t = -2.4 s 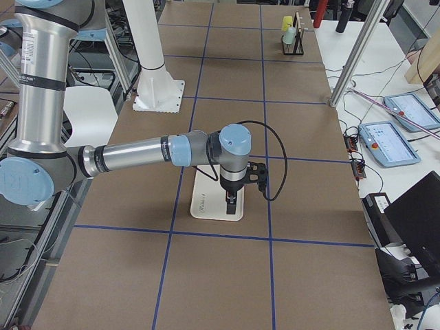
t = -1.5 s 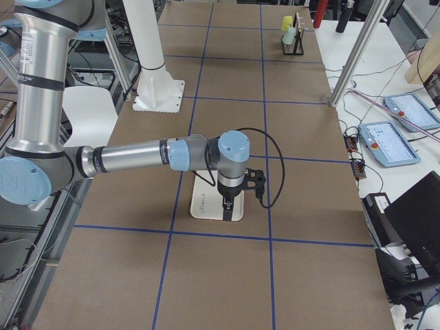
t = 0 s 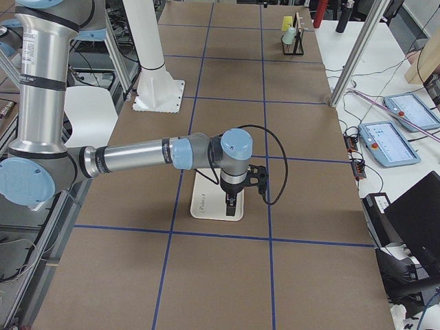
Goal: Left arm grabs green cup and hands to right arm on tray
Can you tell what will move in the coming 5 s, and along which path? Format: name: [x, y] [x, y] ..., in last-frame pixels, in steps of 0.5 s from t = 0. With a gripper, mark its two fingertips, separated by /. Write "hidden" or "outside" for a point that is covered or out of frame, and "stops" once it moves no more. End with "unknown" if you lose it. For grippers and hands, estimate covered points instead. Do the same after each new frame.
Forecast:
robot's left gripper: [266, 3]/[265, 8] [280, 12]/[279, 18] [288, 17]/[287, 24] [292, 20]/[291, 28] [291, 22]/[290, 30] [291, 25]/[291, 33] [290, 27]/[290, 35] stops

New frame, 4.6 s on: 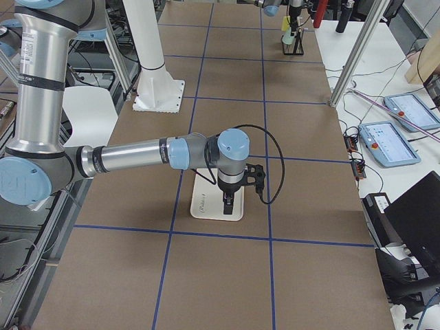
pale green cup: [289, 36] [289, 36] [290, 33] [292, 29] [287, 28] [282, 27] [278, 27] [267, 31] [258, 34] [249, 32] [244, 27]
robot's left gripper: [290, 30]/[291, 37] [291, 30]/[292, 37] [292, 31]/[293, 36] [294, 25]/[296, 29] [296, 17]/[298, 21] [295, 11]/[297, 15] [281, 21]/[284, 24] [266, 30]/[270, 30] [259, 32]/[264, 27] [249, 33]/[257, 25] [238, 31]/[246, 22]
robot's right gripper: [228, 188]/[227, 211] [228, 188]/[227, 211] [228, 188]/[227, 210] [228, 185]/[228, 208] [228, 184]/[228, 207] [229, 182]/[229, 205] [236, 166]/[238, 188] [246, 129]/[246, 149] [248, 89]/[247, 109] [244, 60]/[242, 81] [241, 37]/[239, 58]

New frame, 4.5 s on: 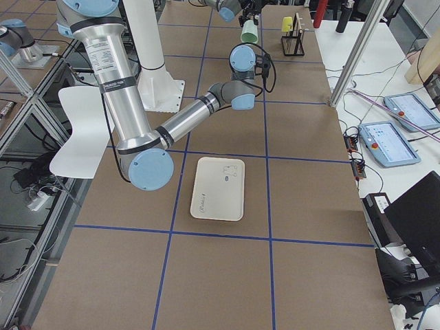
pale green cup: [250, 32] [244, 27] [238, 22] [238, 20] [237, 20] [236, 21] [234, 22] [231, 21] [229, 30] [229, 51] [233, 94]
robot's left gripper: [250, 33]/[257, 25] [238, 31]/[247, 22] [237, 25]/[246, 16] [236, 22]/[246, 12] [235, 24]/[244, 15] [233, 25]/[242, 16] [232, 26]/[242, 17] [231, 28]/[241, 18] [229, 27]/[242, 12] [234, 26]/[247, 11] [241, 30]/[251, 17]
robot's right gripper: [244, 61]/[242, 82] [242, 37]/[239, 59] [237, 28]/[233, 49] [235, 25]/[231, 45] [235, 24]/[231, 44] [234, 24]/[230, 43] [230, 25]/[228, 36] [229, 29]/[229, 31] [228, 32]/[228, 33] [225, 59]/[225, 60] [227, 108]/[227, 109]

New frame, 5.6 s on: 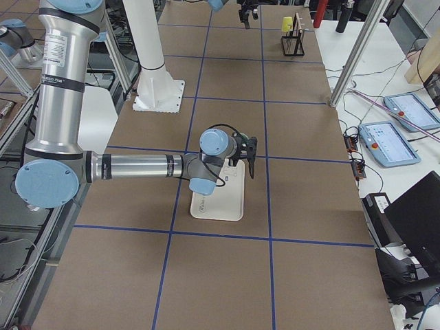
pale green cup: [239, 143] [231, 160] [225, 171] [219, 181] stops
robot's left gripper: [249, 29]/[257, 20] [252, 28]/[257, 25] [248, 24]/[252, 25] [248, 24]/[252, 24] [247, 23]/[251, 24] [247, 24]/[250, 26] [245, 16]/[244, 22] outside/[245, 4] outside outside outside
robot's right gripper: [240, 151]/[240, 151] [236, 176]/[236, 176] [225, 182]/[225, 183] [221, 185]/[221, 186] [220, 183]/[220, 190] [226, 168]/[227, 187] [232, 169]/[234, 190] [232, 184]/[235, 207] [231, 188]/[234, 212] [236, 188]/[238, 211] [239, 191]/[242, 214]

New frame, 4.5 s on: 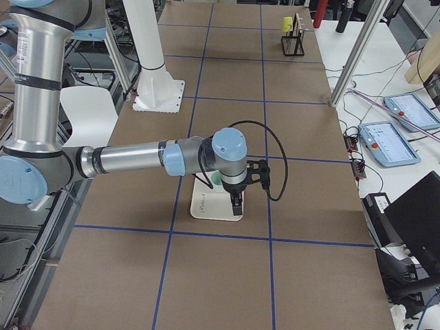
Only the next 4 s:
robot's right gripper: [236, 188]/[238, 211] [239, 191]/[242, 214] [239, 189]/[242, 212] [238, 189]/[240, 211] [230, 194]/[232, 218] [230, 194]/[231, 217] [230, 194]/[232, 216] [228, 196]/[231, 218] [228, 198]/[230, 220]

